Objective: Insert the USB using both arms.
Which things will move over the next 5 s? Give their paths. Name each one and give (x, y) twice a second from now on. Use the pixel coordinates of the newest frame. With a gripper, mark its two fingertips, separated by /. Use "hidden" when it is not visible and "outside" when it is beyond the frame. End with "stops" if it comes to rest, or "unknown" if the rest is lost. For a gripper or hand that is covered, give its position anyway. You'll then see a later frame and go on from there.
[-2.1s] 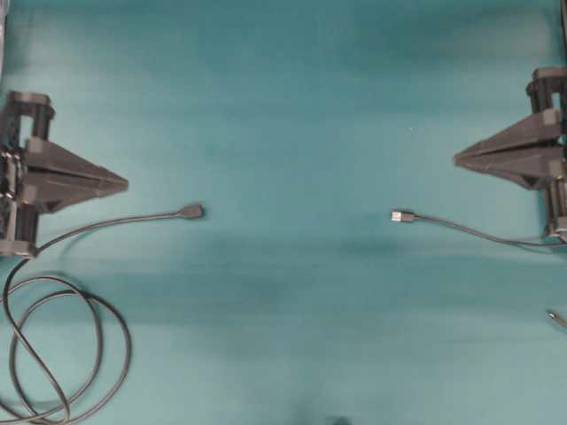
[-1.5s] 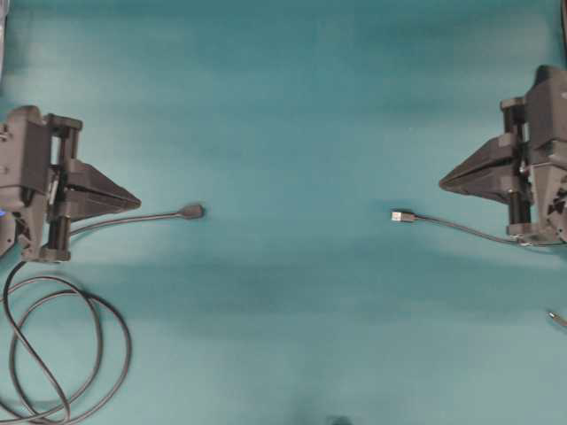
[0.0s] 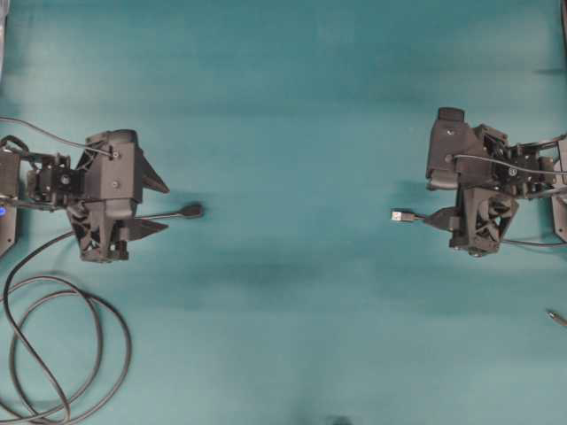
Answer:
black female USB socket: (191, 212) (191, 212) (191, 212) (191, 212) (191, 212) (192, 212) (192, 213) (193, 214) (195, 220) (214, 219) (227, 238)
silver-tipped male USB plug: (404, 216) (404, 216) (404, 216) (404, 217) (404, 218) (404, 218) (404, 218) (404, 218) (409, 212) (422, 199) (427, 179)
robot's left gripper: (172, 179)/(170, 227) (181, 179)/(179, 226) (181, 178)/(180, 225) (181, 178)/(180, 225) (181, 178)/(180, 225) (188, 182)/(187, 225) (191, 187)/(190, 225) (194, 200)/(194, 211) (196, 205)/(196, 216) (211, 205)/(212, 217) (229, 213)/(232, 220)
robot's right gripper: (423, 211)/(429, 171) (416, 217)/(419, 179) (409, 223)/(412, 188) (407, 219)/(409, 194) (405, 215)/(407, 198) (405, 215)/(406, 198) (405, 215)/(406, 198) (405, 215)/(406, 198) (406, 214)/(407, 197) (427, 198)/(427, 180) (436, 189)/(434, 169)

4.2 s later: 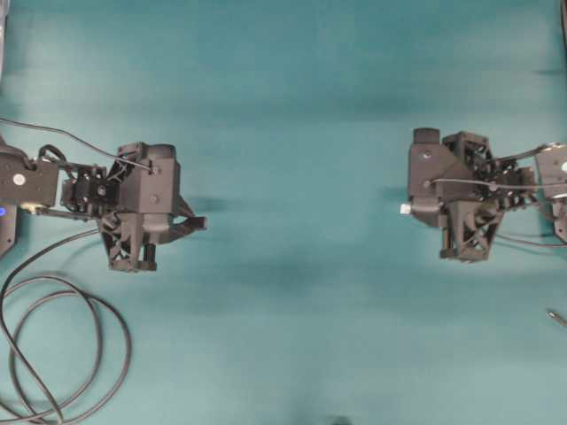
black female USB socket: (196, 223) (226, 217) (228, 251) (243, 267) (257, 267) (269, 259) (291, 251) (303, 250) (307, 252) (311, 252) (316, 248)
silver-tipped male USB plug: (413, 209) (427, 192) (427, 171) (411, 180) (389, 205) (377, 222) (369, 234) (357, 238) (349, 237) (342, 236) (339, 239)
robot's left gripper: (195, 207)/(194, 219) (220, 204)/(223, 215) (226, 223)/(228, 228) (235, 249)/(233, 247) (251, 256)/(250, 252) (265, 255)/(264, 251) (284, 245)/(284, 241) (300, 245)/(300, 241) (304, 250)/(304, 246) (306, 246)/(307, 242) (311, 244)/(312, 239)
robot's right gripper: (414, 208)/(414, 191) (430, 194)/(430, 175) (436, 179)/(434, 159) (428, 168)/(431, 150) (397, 202)/(398, 186) (391, 216)/(390, 200) (383, 228)/(381, 214) (371, 229)/(368, 216) (366, 223)/(363, 210) (355, 230)/(351, 217) (352, 234)/(348, 221)

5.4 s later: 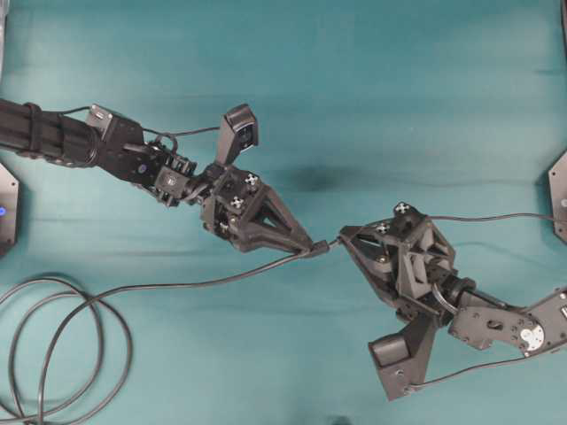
black female USB socket: (317, 249) (320, 248) (321, 243) (324, 238) (330, 230) (332, 223) (329, 219) (319, 215) (305, 226) (300, 213) (301, 215)
silver-tipped male USB plug: (338, 240) (338, 238) (338, 237) (339, 234) (342, 225) (344, 218) (342, 214) (336, 209) (320, 222) (313, 210) (316, 212)
robot's left gripper: (311, 245)/(312, 240) (314, 243)/(315, 239) (316, 241)/(317, 237) (320, 229)/(322, 225) (330, 222)/(331, 218) (331, 215)/(332, 211) (332, 212)/(333, 208) (319, 206)/(321, 205) (302, 223)/(306, 231) (299, 204)/(303, 214) (302, 204)/(306, 215)
robot's right gripper: (351, 235)/(347, 222) (350, 234)/(346, 221) (350, 233)/(346, 220) (349, 232)/(345, 220) (347, 225)/(343, 213) (351, 215)/(348, 203) (352, 234)/(347, 193) (378, 215)/(392, 166) (418, 165)/(453, 110) (434, 140)/(474, 87) (454, 123)/(495, 69)

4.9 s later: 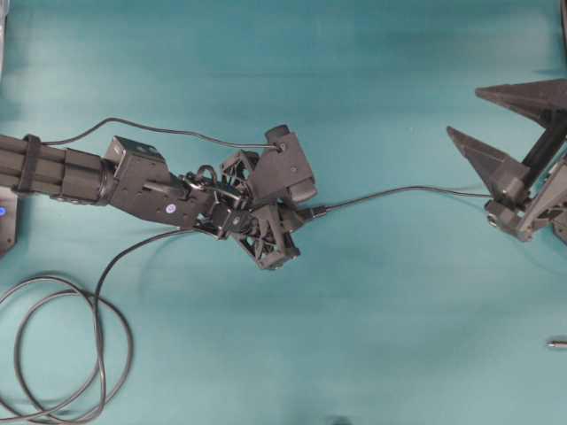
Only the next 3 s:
robot's left gripper: (302, 204)/(306, 214) (295, 186)/(313, 231) (274, 170)/(294, 218) (262, 165)/(272, 220) (135, 121)/(131, 191) (77, 145)/(69, 202) (79, 164)/(69, 216)
robot's right gripper: (451, 124)/(493, 71) (461, 117)/(503, 63) (500, 111)/(529, 56) (512, 141)/(524, 85) (516, 137)/(529, 80) (508, 141)/(522, 85) (503, 137)/(518, 86)

